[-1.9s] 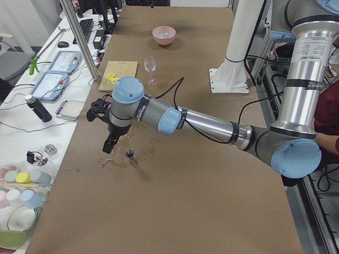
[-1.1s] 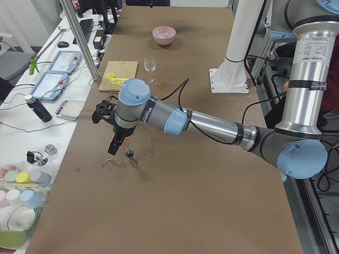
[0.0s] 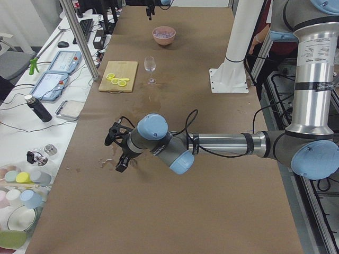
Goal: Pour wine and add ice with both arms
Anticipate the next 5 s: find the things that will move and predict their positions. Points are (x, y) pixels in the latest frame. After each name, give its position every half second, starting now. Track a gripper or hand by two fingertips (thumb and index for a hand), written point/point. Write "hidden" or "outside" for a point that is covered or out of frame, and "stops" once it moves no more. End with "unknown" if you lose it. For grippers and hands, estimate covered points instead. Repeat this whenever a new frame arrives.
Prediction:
robot's left gripper: (118, 167)/(127, 149) (119, 168)/(127, 151) (124, 166)/(131, 150) (129, 168)/(136, 153) (131, 166)/(138, 151) (133, 165)/(139, 151) (131, 163)/(136, 149) (128, 165)/(134, 151) (128, 167)/(134, 153) (131, 168)/(137, 154) (132, 167)/(138, 154)
robot's right gripper: (151, 22)/(154, 17) (156, 28)/(160, 22) (159, 31)/(162, 26) (159, 31)/(162, 26) (159, 34)/(162, 29) (157, 37)/(160, 31) (159, 36)/(162, 30) (160, 36)/(163, 31) (162, 38)/(165, 33) (165, 39)/(167, 34) (166, 39)/(168, 35)

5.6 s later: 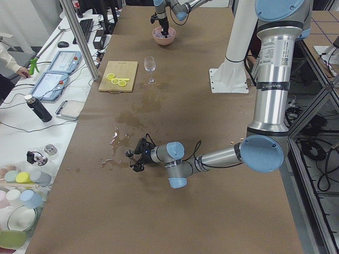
robot's left gripper: (131, 166)/(137, 153) (130, 166)/(136, 154) (130, 165)/(135, 154) (130, 164)/(134, 155) stops

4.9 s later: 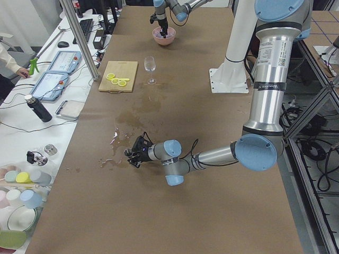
steel jigger: (129, 156) (129, 156) (129, 156) (129, 156) (128, 155) (128, 155) (127, 152) (126, 149) (125, 143) (120, 127) (116, 112)
robot's left gripper: (129, 161)/(132, 155) (129, 161)/(131, 156) (129, 161)/(131, 156) (128, 161)/(130, 156) (128, 160)/(129, 156) (128, 159)/(129, 156) (127, 158)/(129, 155) (127, 156)/(128, 153) (124, 147)/(126, 144) (119, 132)/(121, 129) (115, 115)/(117, 112)

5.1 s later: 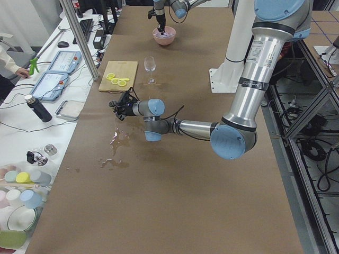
steel jigger: (114, 107) (119, 95) (124, 84) (130, 78) (137, 72) (142, 68) (144, 66) (146, 64) stops
hand on the left: (29, 72)/(29, 77) (29, 71)/(29, 77) (29, 71)/(29, 76) (26, 71)/(26, 76) (22, 71)/(22, 76) (18, 71)/(17, 76) (13, 70)/(12, 75) (8, 70)/(8, 74) (6, 69)/(5, 74) stops
robot's left gripper: (115, 112)/(116, 109) (116, 104)/(118, 101) (123, 90)/(125, 87) (129, 80)/(130, 78) (132, 76)/(134, 74) (141, 71)/(143, 70) (143, 68)/(144, 67) (144, 65)/(146, 64) (145, 66)/(147, 66) stops
robot's right gripper: (163, 36)/(164, 34) (161, 34)/(162, 32) (160, 33)/(161, 31) (157, 31)/(158, 29) (155, 31)/(157, 29) (155, 30)/(156, 28) (154, 30)/(155, 28) (153, 30)/(154, 28) (153, 30)/(154, 28) stops

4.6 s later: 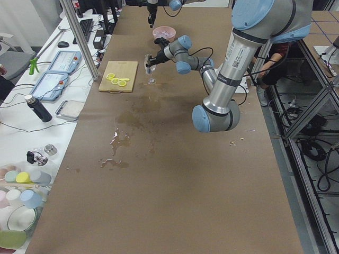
robot's left gripper: (146, 67)/(148, 66) (146, 66)/(148, 66) (145, 66)/(147, 67) (144, 64)/(146, 65) (143, 63)/(146, 64) (142, 65)/(144, 66) (142, 64)/(144, 65) stops

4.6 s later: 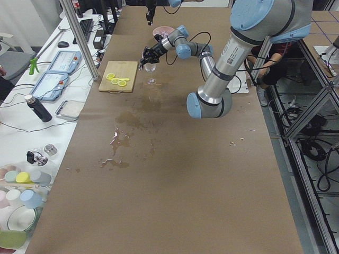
steel jigger: (143, 61) (143, 60) (143, 59) (144, 58) (146, 57) (145, 61) (141, 68) (140, 83) (140, 99) (139, 114) (141, 127)
robot's left gripper: (140, 63)/(142, 65) (141, 61)/(143, 64) (140, 61)/(142, 63) (140, 59)/(142, 62) (141, 57)/(143, 60) (144, 59)/(146, 61) (139, 70)/(141, 71) (136, 84)/(139, 84) (138, 101)/(141, 100) (137, 118)/(140, 116) (139, 134)/(141, 132)
robot's right gripper: (150, 27)/(151, 25) (149, 27)/(151, 25) (149, 27)/(151, 26) (149, 28)/(151, 26) (149, 27)/(150, 26) (149, 27)/(150, 25) (149, 27)/(150, 26) (145, 31)/(146, 29) (141, 34)/(141, 32) (141, 42)/(141, 40) (143, 54)/(144, 51)

